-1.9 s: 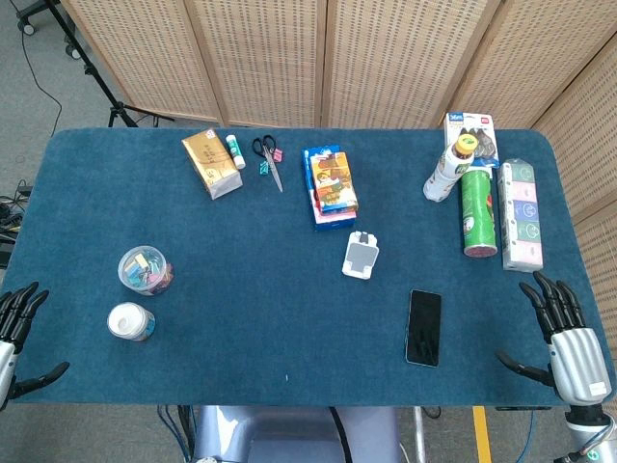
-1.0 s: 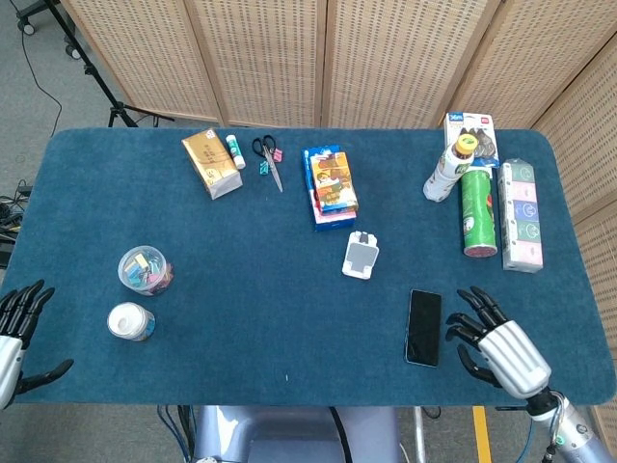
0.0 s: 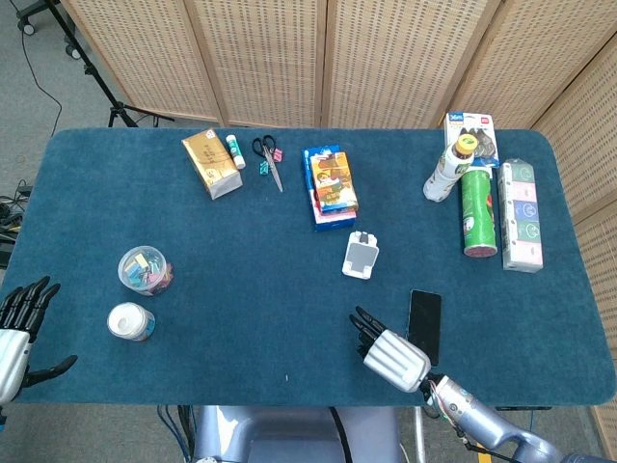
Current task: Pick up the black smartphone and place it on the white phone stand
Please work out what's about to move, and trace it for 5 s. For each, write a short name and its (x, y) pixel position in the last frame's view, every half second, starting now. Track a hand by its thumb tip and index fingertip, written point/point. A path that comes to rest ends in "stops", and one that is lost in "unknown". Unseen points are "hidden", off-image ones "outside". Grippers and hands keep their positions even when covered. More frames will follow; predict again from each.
black smartphone: (423, 328) (423, 328) (427, 329) (442, 323) (462, 311) (469, 306) stops
left robot hand: (76, 357)/(60, 285) (77, 357)/(61, 285) (79, 358)/(64, 285) (82, 358)/(68, 286) stops
right robot hand: (368, 353)/(359, 347) (382, 352)/(369, 332) (399, 353)/(383, 325) (424, 353)/(409, 324) (457, 344)/(445, 315) (477, 338)/(458, 311) (484, 341)/(458, 286) (472, 333)/(461, 276) (455, 335)/(449, 286) (463, 327)/(461, 280) (465, 327)/(465, 281)

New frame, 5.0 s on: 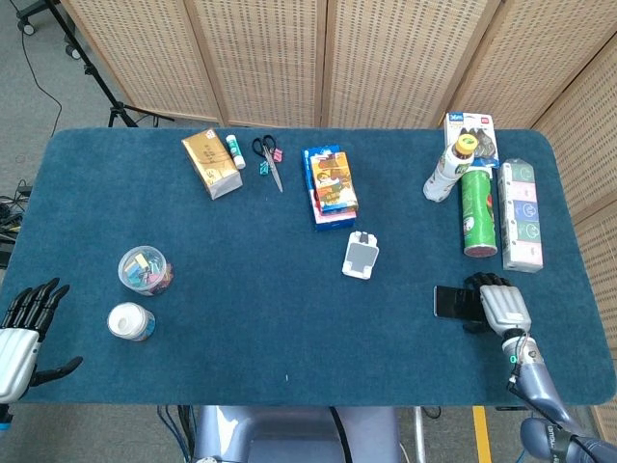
black smartphone: (469, 306) (469, 306) (470, 306) (469, 305) (459, 299) (444, 291) (413, 278) (366, 260) (357, 248) (356, 247) (359, 252)
left robot hand: (82, 359)/(69, 286) (83, 359)/(71, 286) (84, 359)/(72, 287) (84, 359)/(72, 287) (82, 359)/(69, 287) (81, 360)/(67, 287) (80, 360)/(67, 287) (84, 362)/(73, 288) (89, 358)/(80, 285) (91, 355)/(83, 282) (94, 353)/(87, 282)
right robot hand: (465, 327)/(465, 281) (470, 326)/(472, 282) (474, 326)/(477, 283) (474, 326)/(477, 284) (464, 320)/(468, 285) (449, 312)/(453, 280) (420, 299)/(422, 266) (380, 280)/(365, 250) (362, 267)/(345, 241) (356, 267)/(335, 244) (358, 270)/(338, 250)

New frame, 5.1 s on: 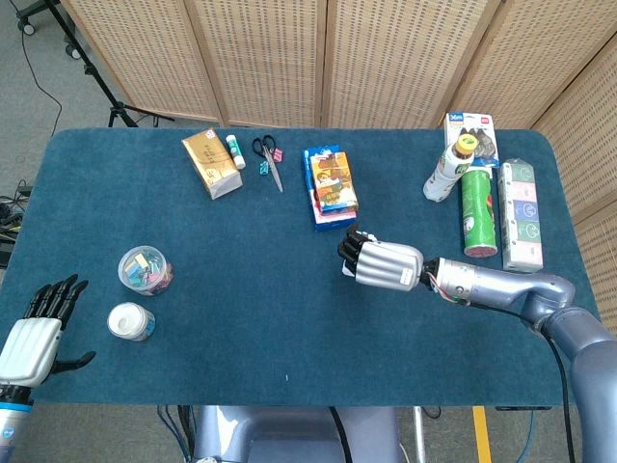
right robot hand: (359, 271)/(339, 251) (364, 275)/(346, 258) (361, 275)/(345, 258) (355, 272)/(339, 255) (355, 271)/(339, 254) (355, 269)/(338, 250) (354, 267)/(333, 242) (367, 269)/(347, 243) (384, 264)/(364, 235) (432, 255)/(422, 219) (493, 310)/(505, 246)

